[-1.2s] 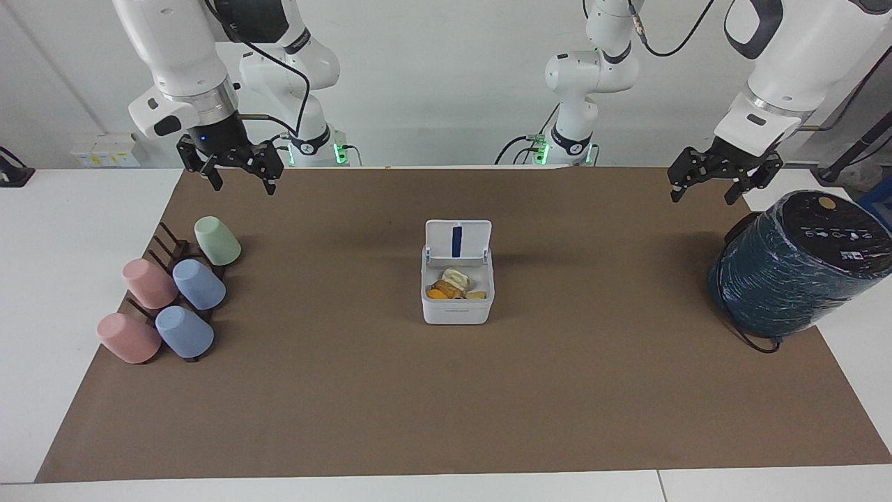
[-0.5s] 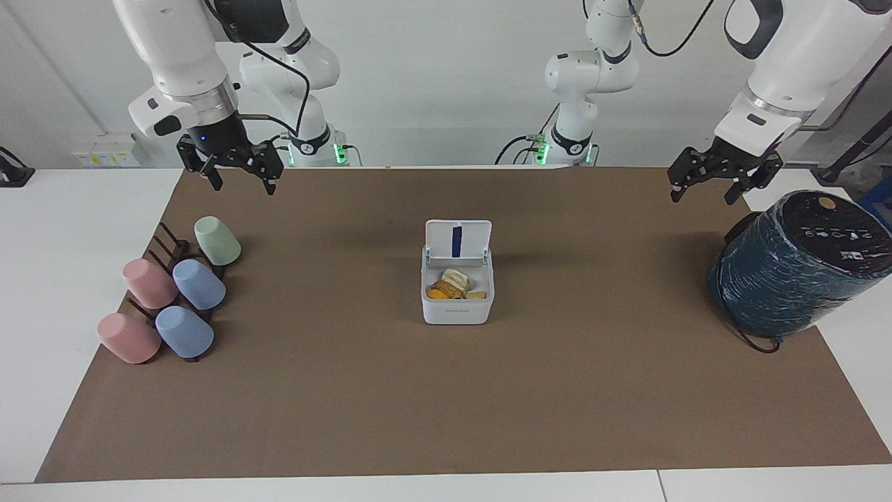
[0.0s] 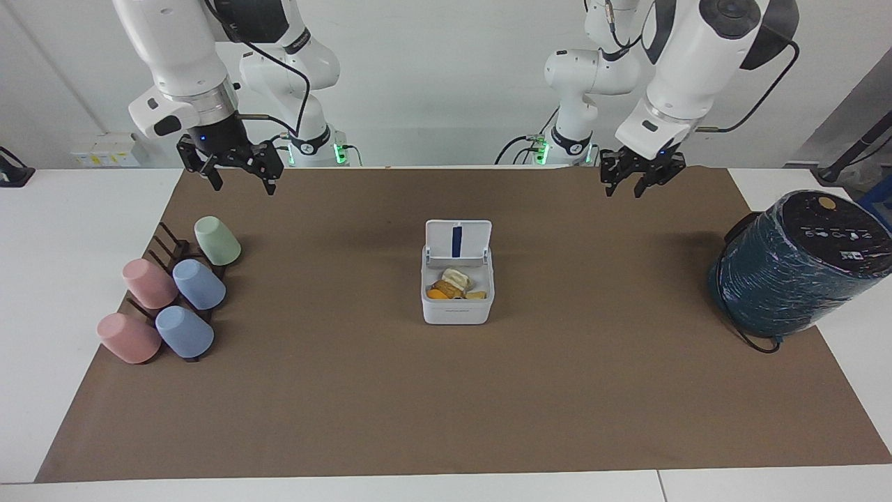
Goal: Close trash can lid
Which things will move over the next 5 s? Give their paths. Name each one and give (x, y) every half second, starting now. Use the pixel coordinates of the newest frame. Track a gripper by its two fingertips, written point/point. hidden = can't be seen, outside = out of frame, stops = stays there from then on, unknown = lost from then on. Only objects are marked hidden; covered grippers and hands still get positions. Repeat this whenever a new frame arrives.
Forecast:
white trash can lid: (459, 238) (459, 238) (459, 238) (459, 238) (457, 247) (457, 251) (457, 268) stops
robot's left gripper: (613, 192)/(646, 193) (557, 200)/(561, 200) (502, 199)/(502, 199) (472, 212)/(473, 213) (451, 240)/(453, 241) (456, 263)/(458, 263) (455, 284)/(457, 284) (456, 291)/(458, 291) (459, 292)/(462, 292) (523, 274)/(528, 273) (638, 225)/(645, 225)

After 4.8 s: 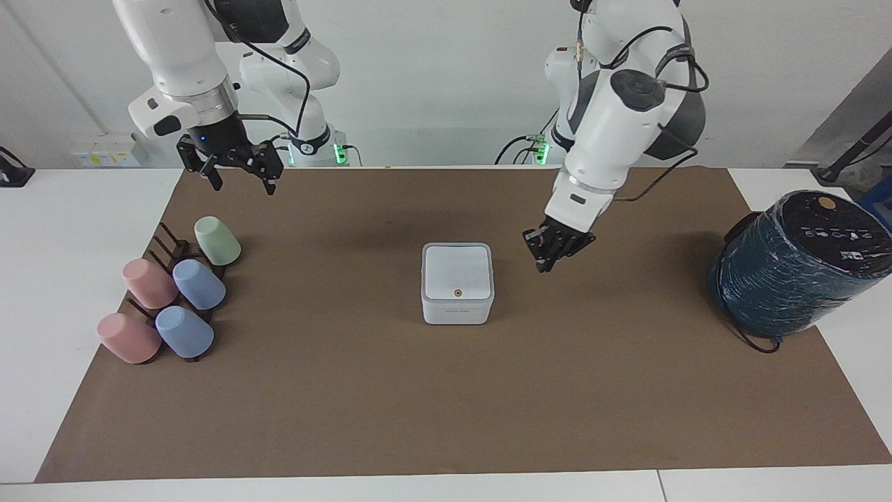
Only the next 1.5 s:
robot's left gripper: (585, 250)/(592, 250) (684, 208)/(692, 208) (689, 198)/(713, 199) (684, 196)/(725, 197)

